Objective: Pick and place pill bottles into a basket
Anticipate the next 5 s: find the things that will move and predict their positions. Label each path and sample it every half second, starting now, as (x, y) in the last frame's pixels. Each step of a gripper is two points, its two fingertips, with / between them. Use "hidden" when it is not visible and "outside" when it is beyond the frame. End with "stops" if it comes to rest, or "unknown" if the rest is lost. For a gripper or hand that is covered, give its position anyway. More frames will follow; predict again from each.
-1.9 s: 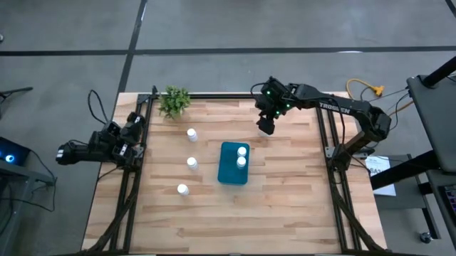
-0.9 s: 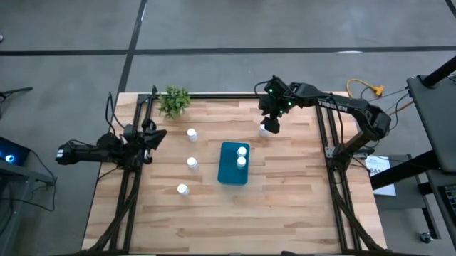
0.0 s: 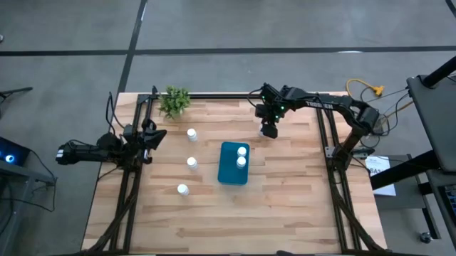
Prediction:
white pill bottle: (264, 131) (264, 131) (264, 131) (263, 131) (263, 129) (260, 123) (256, 128) (250, 144) (245, 157) (243, 168) (239, 174)
robot's left gripper: (168, 133)/(168, 133) (168, 133)/(168, 133) (168, 133)/(168, 133) (168, 133)/(168, 133) (168, 133)/(168, 133) (168, 133)/(168, 133) (168, 133)/(168, 133) (174, 145)/(174, 145) stops
robot's right gripper: (261, 131)/(261, 125) (260, 129)/(260, 123) (262, 130)/(262, 123) (262, 131)/(262, 124) (260, 132)/(261, 126) (257, 127)/(258, 122) (253, 128)/(254, 123) (247, 149)/(247, 143) (243, 159)/(243, 153) (242, 166)/(242, 159) (237, 176)/(236, 170)

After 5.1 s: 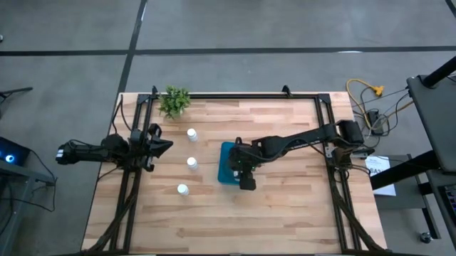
robot's right gripper: (236, 177)/(236, 170) (236, 175)/(236, 169) (236, 177)/(236, 170) (236, 177)/(236, 170) (236, 177)/(236, 169) (234, 176)/(234, 168) (224, 152)/(224, 148) (246, 120)/(246, 120) (295, 109)/(295, 109) (328, 111)/(328, 111) (342, 119)/(342, 119)

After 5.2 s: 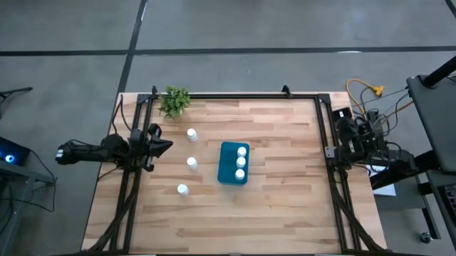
robot's left gripper: (174, 145)/(174, 145) (174, 145)/(174, 145) (164, 137)/(164, 137) (142, 115)/(142, 115) (162, 109)/(162, 109) (168, 103)/(168, 103) (190, 114)/(190, 114) (195, 136)/(195, 136) (189, 172)/(189, 172) (190, 184)/(188, 186) (191, 189)/(184, 199)
robot's right gripper: (342, 117)/(342, 117) (332, 118)/(332, 118) (311, 121)/(311, 121) (304, 122)/(304, 122) (294, 129)/(294, 129) (288, 145)/(288, 145) (286, 147)/(286, 147) stops

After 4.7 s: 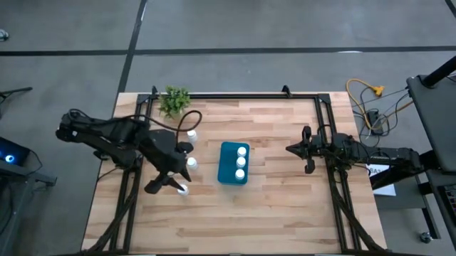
white pill bottle: (183, 190) (183, 190) (183, 190) (183, 190) (183, 190) (183, 190) (184, 190) (185, 190) (186, 190) (188, 188) (192, 183)
robot's left gripper: (190, 182)/(185, 190) (187, 193)/(181, 202) (191, 182)/(189, 192) (187, 183)/(187, 193) (185, 185)/(185, 194) (185, 182)/(184, 196) (183, 182)/(183, 196) (185, 183)/(185, 198) (186, 184)/(185, 198) (185, 188)/(185, 195) (190, 188)/(190, 195)

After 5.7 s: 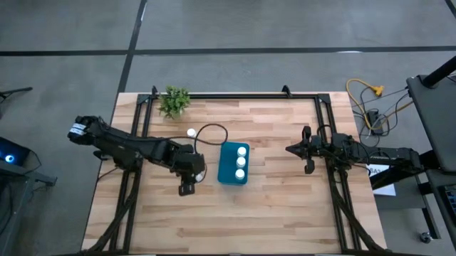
white pill bottle: (197, 177) (212, 177) (221, 174) (229, 169) (229, 171) (228, 174) stops
robot's left gripper: (197, 173)/(198, 181) (212, 172)/(212, 180) (224, 167)/(223, 175) (229, 162)/(228, 170) (230, 164)/(230, 171) (229, 167)/(229, 174) (230, 171)/(229, 178) stops

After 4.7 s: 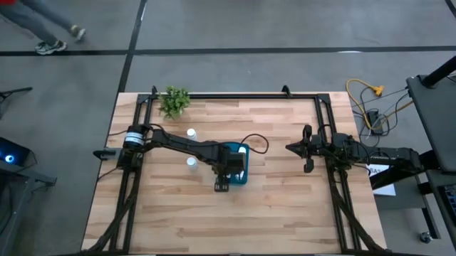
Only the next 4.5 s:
robot's left gripper: (228, 171)/(227, 181) (229, 170)/(228, 180) (230, 168)/(229, 179) (231, 163)/(230, 174) (226, 156)/(224, 167) (216, 153)/(215, 164) (207, 153)/(206, 164) (194, 154)/(193, 165) stops

